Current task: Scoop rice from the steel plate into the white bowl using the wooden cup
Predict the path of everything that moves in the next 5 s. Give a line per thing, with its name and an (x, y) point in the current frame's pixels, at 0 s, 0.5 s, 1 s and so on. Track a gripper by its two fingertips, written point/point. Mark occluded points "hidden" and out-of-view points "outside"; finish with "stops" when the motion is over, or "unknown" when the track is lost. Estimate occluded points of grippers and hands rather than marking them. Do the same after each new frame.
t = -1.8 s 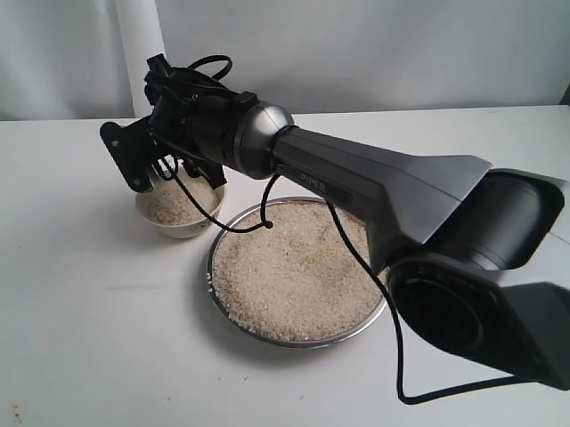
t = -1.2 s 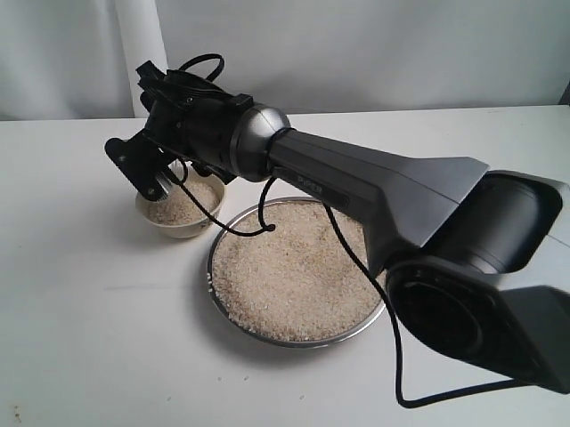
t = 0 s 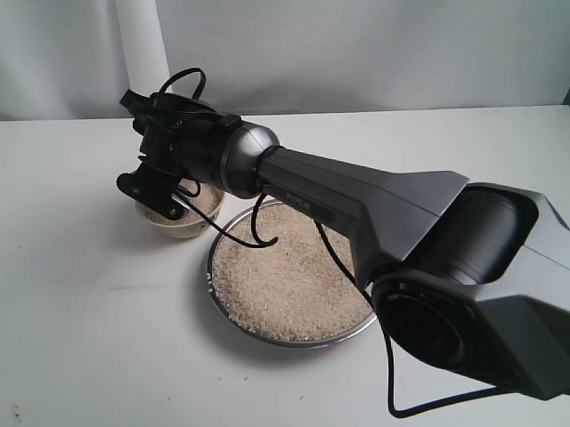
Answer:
wooden cup: (189, 135) (186, 131) (181, 128) (174, 125) (180, 115) (192, 103) (205, 90) (249, 90) (313, 117) (330, 153) hidden
robot's right gripper: (212, 150)/(167, 120) (211, 143)/(161, 118) (200, 140)/(147, 120) (197, 133)/(142, 119) (201, 152)/(153, 123) (162, 102)/(196, 51) (147, 72)/(194, 25) (210, 91)/(261, 43) (301, 140)/(340, 90) (319, 188)/(318, 134) (346, 200)/(324, 152)

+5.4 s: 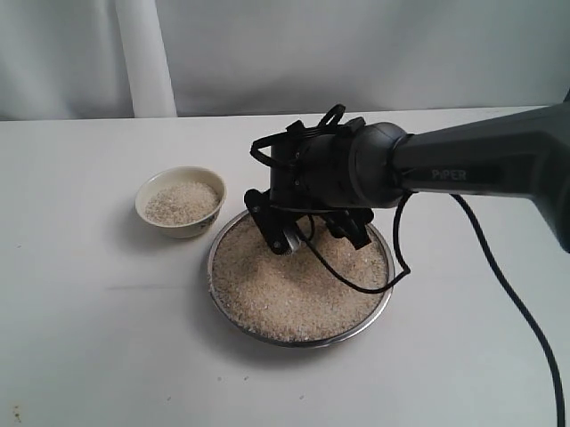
wooden cup: hidden hidden hidden hidden hidden hidden (297, 255) (296, 255) (299, 252) (296, 236) (285, 211)
robot's right gripper: (350, 209)/(323, 164) (342, 231)/(308, 192) (331, 248)/(297, 208) (320, 261)/(286, 219) (304, 278)/(277, 231) (292, 291)/(279, 238) (281, 294)/(278, 240) (278, 286)/(284, 236) (280, 279)/(294, 229) (276, 270)/(295, 222) (262, 237)/(278, 186)

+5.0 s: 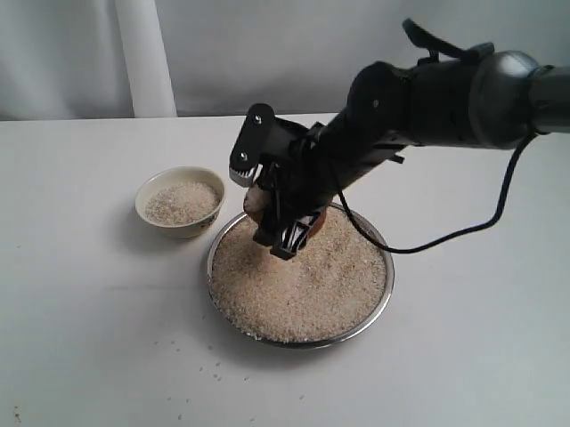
wooden cup: (285, 211) (221, 157) (185, 146) hidden hidden hidden hidden hidden (203, 126) (199, 125) (199, 118)
robot's right gripper: (262, 237)/(278, 186) (199, 179)/(215, 128) (167, 171)/(186, 121) (157, 161)/(173, 110) (185, 165)/(182, 112) (211, 161)/(197, 110) (210, 164)/(194, 114) (216, 150)/(194, 102) (213, 143)/(186, 96) (211, 141)/(178, 97) (215, 132)/(175, 93)

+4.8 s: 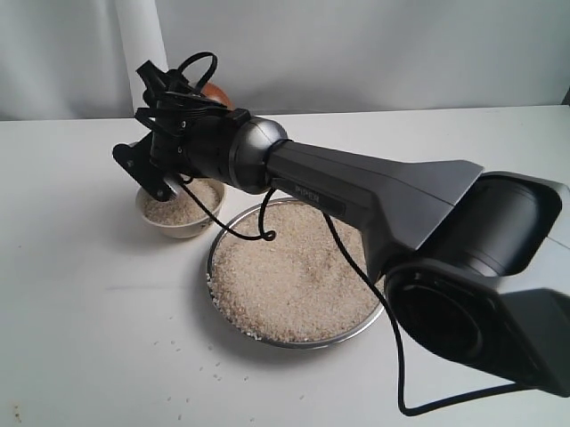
wooden cup: (200, 120) (197, 115) (185, 132) (191, 132) (197, 133) hidden (248, 84) (328, 157) hidden hidden hidden
robot's right gripper: (214, 135)/(176, 94) (211, 130)/(168, 94) (203, 142)/(157, 110) (206, 135)/(154, 113) (212, 150)/(176, 108) (170, 101)/(202, 52) (230, 100)/(264, 42) (314, 184)/(313, 125) (323, 205)/(303, 156) (321, 218)/(294, 173) (319, 228)/(288, 187)

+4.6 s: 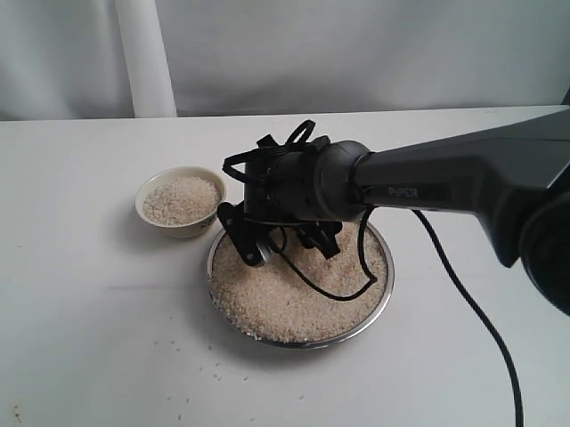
wooden cup: hidden hidden hidden (287, 256) (282, 258) (278, 258) (275, 256) (275, 246) (273, 225) (258, 197) (224, 146)
robot's right gripper: (320, 219)/(293, 176) (316, 232)/(285, 192) (298, 254)/(265, 213) (294, 261)/(261, 219) (285, 278)/(255, 232) (282, 291)/(260, 241) (265, 290)/(267, 237) (255, 262)/(268, 212) (247, 254)/(272, 207) (232, 214)/(254, 165) (208, 169)/(220, 118)

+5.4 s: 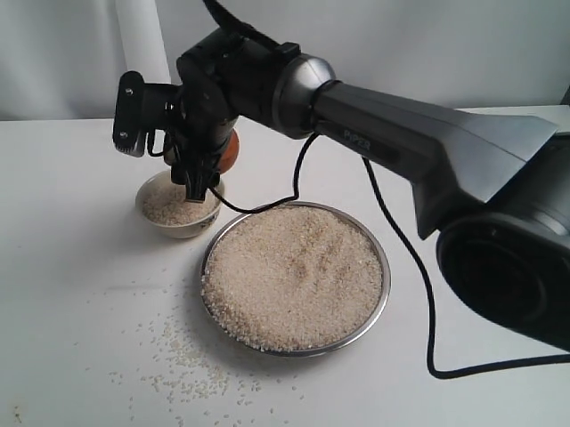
wooden cup: (202, 149) (190, 142) (184, 133) hidden hidden hidden hidden hidden hidden hidden (177, 125)
robot's right gripper: (193, 177)/(198, 124) (181, 161)/(180, 107) (181, 146)/(175, 91) (184, 163)/(167, 111) (200, 160)/(174, 112) (204, 157)/(176, 110) (208, 148)/(170, 108) (205, 148)/(160, 116) (205, 144)/(158, 114) (206, 140)/(158, 112) (196, 135)/(145, 110)

